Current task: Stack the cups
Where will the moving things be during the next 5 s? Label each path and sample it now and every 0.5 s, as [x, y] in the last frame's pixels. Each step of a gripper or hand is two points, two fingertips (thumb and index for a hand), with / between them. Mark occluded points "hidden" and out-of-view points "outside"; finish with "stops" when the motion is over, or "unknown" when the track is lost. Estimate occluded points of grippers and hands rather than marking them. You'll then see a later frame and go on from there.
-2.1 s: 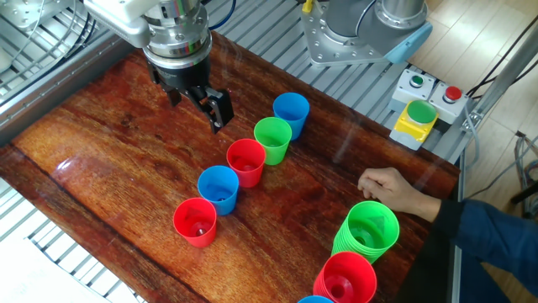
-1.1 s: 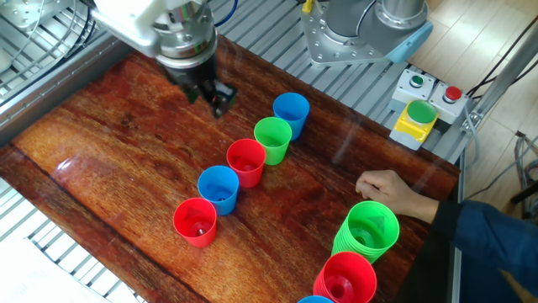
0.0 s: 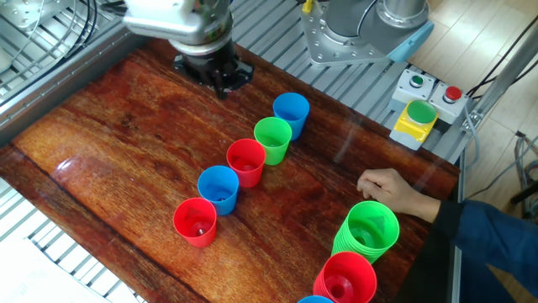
gripper: [229, 95]/[215, 92] [245, 92]/[224, 94] [254, 95]/[234, 101] [265, 105]/[244, 114] [274, 117]/[254, 129] [266, 118]/[249, 129] [252, 102]/[232, 112] [232, 87]/[209, 95] [240, 85]/[216, 90] [243, 92]/[217, 95] [243, 90]/[219, 93]

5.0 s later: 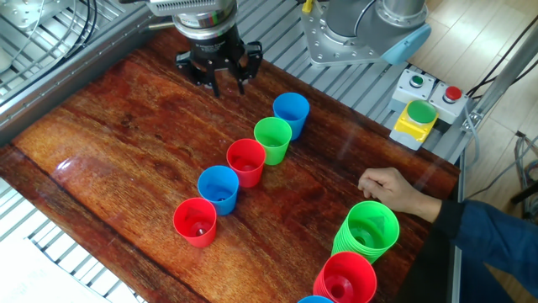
blue plastic cup: [291, 115] [291, 115] [291, 115] [291, 115] [291, 115] [291, 115] [288, 120] [293, 110] [301, 95] [298, 85] [291, 92]
red plastic cup: [246, 162] [246, 162] [246, 162] [246, 162] [246, 162] [246, 162] [244, 168] [251, 172] stops
gripper: [243, 90]/[219, 93] [238, 83]/[215, 86] [256, 86]/[233, 87] [277, 95]/[256, 95] [284, 104]/[264, 104] [283, 111]/[267, 111] [273, 114]/[273, 114] [275, 105]/[274, 105] [285, 90]/[284, 90] [285, 73]/[285, 73] [269, 82]/[269, 82]

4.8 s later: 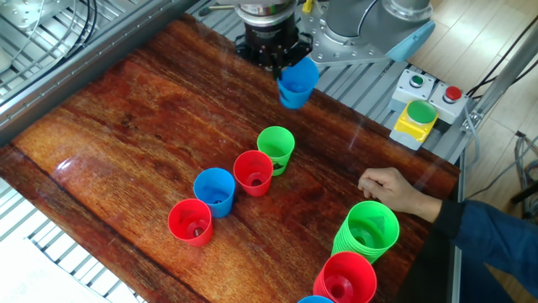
blue plastic cup: [297, 82] [281, 107] [276, 123] [278, 130] [277, 140] [277, 145] [277, 146] [277, 146] [277, 146] [279, 144] [286, 130]
green plastic cup: [276, 150] [276, 150] [276, 150] [276, 150] [276, 150] [276, 150] [276, 150] [276, 150] [276, 150] [279, 149] [286, 136]
gripper: [279, 74]/[278, 74] [264, 93]/[263, 93] [256, 116]/[255, 116] [262, 121]/[261, 121] [271, 120]/[256, 120] [270, 123]/[253, 124] [268, 131]/[251, 132] [272, 136]/[255, 138] [273, 140]/[256, 142] [265, 143]/[264, 143] [270, 132]/[269, 132]

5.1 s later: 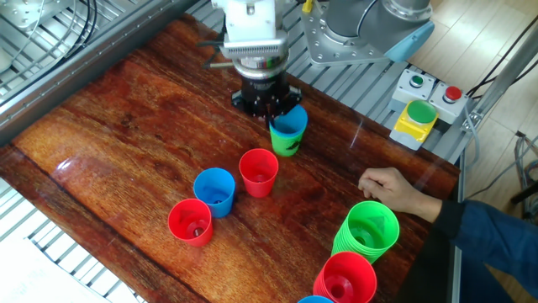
blue plastic cup: [288, 127] [288, 112] [277, 112] [268, 123] [259, 117] [241, 110] [231, 114] [228, 123] [229, 129] stops
green plastic cup: [288, 132] [288, 117] [277, 118] [267, 129] [258, 123] [241, 115] [230, 120] [227, 129] [228, 134] stops
red plastic cup: [259, 173] [259, 173] [259, 173] [228, 147] stops
blue plastic cup: [214, 193] [214, 193] [214, 193] [214, 193] [214, 193] [214, 193] [214, 193] [214, 193] [214, 193] [214, 193] [226, 193]
human hand: [367, 197]/[359, 188] [348, 199]/[339, 187] [258, 199]/[267, 152] [231, 173]/[245, 143] [309, 167]/[313, 157] [354, 199]/[361, 190] [353, 198]/[361, 190] [353, 198]/[360, 190] [353, 198]/[360, 190] [289, 202]/[274, 185] [254, 199]/[244, 190]
gripper: [272, 127]/[271, 127] [272, 110]/[271, 110] [261, 108]/[260, 108] [251, 120]/[250, 120] [241, 116]/[240, 116] [220, 106]/[220, 106] [213, 112]/[212, 112] [208, 124]/[207, 124] [215, 128]/[208, 129] [225, 127]/[204, 132] [231, 123]/[199, 133]

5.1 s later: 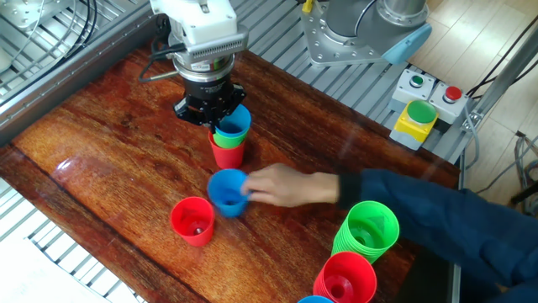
red plastic cup: [227, 146] [227, 146] [230, 145] [228, 145] [228, 145] [228, 145] [228, 145] [228, 145] [229, 145] [230, 139] [229, 130]
blue plastic cup: [230, 193] [277, 120] [264, 119] stops
human hand: [249, 198]/[242, 191] [289, 127]/[288, 120] [293, 130]/[288, 116] [333, 167]/[334, 156] [353, 190]/[358, 184] stops
gripper: [232, 121]/[198, 133] [236, 119]/[197, 134] [243, 114]/[202, 132] [242, 115]/[204, 132] [237, 119]/[203, 135] [234, 127]/[204, 141] [232, 134]/[204, 148] [234, 138]/[207, 151] [235, 141]/[213, 151] [225, 145]/[225, 146] [218, 134]/[218, 134]

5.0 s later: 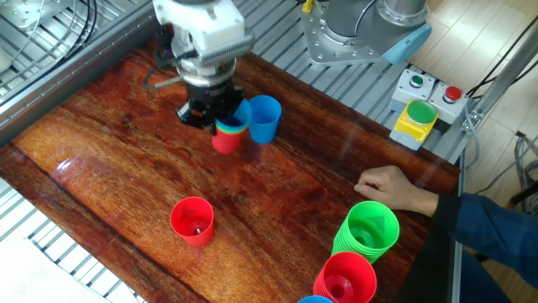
blue plastic cup: [231, 121] [245, 90] [260, 78] [264, 86] [265, 96] [260, 108] [260, 108] [260, 108] [264, 109] [272, 109] [269, 102]
green plastic cup: [230, 125] [244, 94] [259, 82] [263, 90] [264, 100] [260, 111] [260, 111] [260, 111] [263, 112] [271, 111] [268, 104]
red plastic cup: [229, 130] [243, 99] [258, 88] [262, 95] [263, 104] [260, 114] [260, 114] [260, 115] [263, 115] [270, 114] [266, 108]
red plastic cup: [192, 221] [192, 221] [192, 221] [192, 221] [192, 221] [192, 221] [192, 221] [194, 217] [201, 186] [199, 137] [199, 137]
human hand: [354, 188]/[359, 183] [354, 188]/[359, 183] [354, 188]/[359, 183] [354, 188]/[359, 183] [354, 188]/[359, 183] [353, 189]/[358, 184] [330, 198]/[326, 188] [241, 216]/[218, 200] [217, 195]/[211, 185] [215, 155]/[206, 139] [226, 177]/[214, 162]
gripper: [218, 134]/[218, 134] [229, 98]/[228, 98] [246, 88]/[245, 88] [251, 97]/[250, 97] [259, 102]/[242, 108] [256, 107]/[237, 114] [256, 109]/[237, 117] [261, 116]/[243, 123] [261, 120]/[251, 124] [255, 118]/[255, 118] [254, 106]/[254, 106]

